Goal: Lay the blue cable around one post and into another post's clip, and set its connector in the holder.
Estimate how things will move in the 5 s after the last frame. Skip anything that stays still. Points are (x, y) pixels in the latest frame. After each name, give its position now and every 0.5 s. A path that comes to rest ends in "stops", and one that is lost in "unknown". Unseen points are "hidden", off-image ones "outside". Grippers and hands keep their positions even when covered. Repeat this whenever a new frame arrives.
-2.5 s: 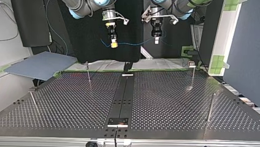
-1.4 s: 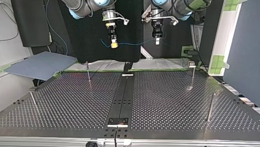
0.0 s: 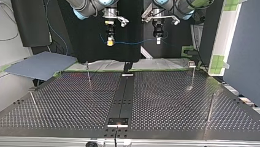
blue cable: (134, 43) (137, 52) (142, 60) (152, 69) (162, 74) (173, 80) (183, 88) (192, 95) (195, 101) (190, 101) (182, 103)
robot's left gripper: (158, 43) (164, 50) (176, 64) (189, 70) (202, 74) (223, 82) (233, 96) (245, 107) (255, 114) (241, 112) (230, 110)
robot's right gripper: (111, 43) (111, 49) (112, 58) (118, 67) (126, 74) (137, 79) (141, 87) (151, 91) (148, 98) (146, 97) (132, 102)

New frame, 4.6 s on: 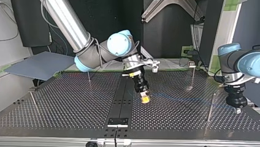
blue cable: (189, 100) (180, 104) (176, 105) (176, 105) (175, 100) (172, 96) (168, 93) (164, 92) (159, 90) (156, 86) (156, 82)
robot's left gripper: (238, 112) (230, 110) (221, 108) (214, 103) (210, 104) (209, 102) stops
robot's right gripper: (146, 97) (128, 103) (129, 101) (135, 93) (134, 88) (130, 82) (123, 78) (113, 74) (99, 69) (90, 63) (95, 53)

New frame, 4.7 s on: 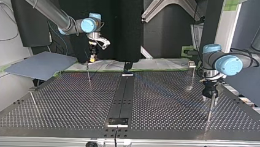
blue cable: (156, 83) (156, 80) (153, 76) (153, 77) (153, 78) (152, 80) (153, 79) (154, 79) stops
robot's left gripper: (210, 102) (210, 102) (210, 102) (210, 102) (210, 102) (210, 102) (210, 102) (211, 101) (222, 96) (212, 97) (210, 96)
robot's right gripper: (94, 58) (91, 47) (83, 44) (77, 51) (77, 49) (77, 51) (78, 52) stops

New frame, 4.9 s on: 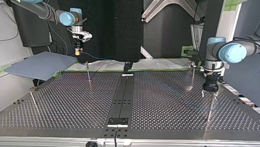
robot's left gripper: (210, 97) (212, 95) (214, 88) (235, 93) outside (249, 104) (233, 95) (230, 89) (221, 85) (217, 90) (217, 90)

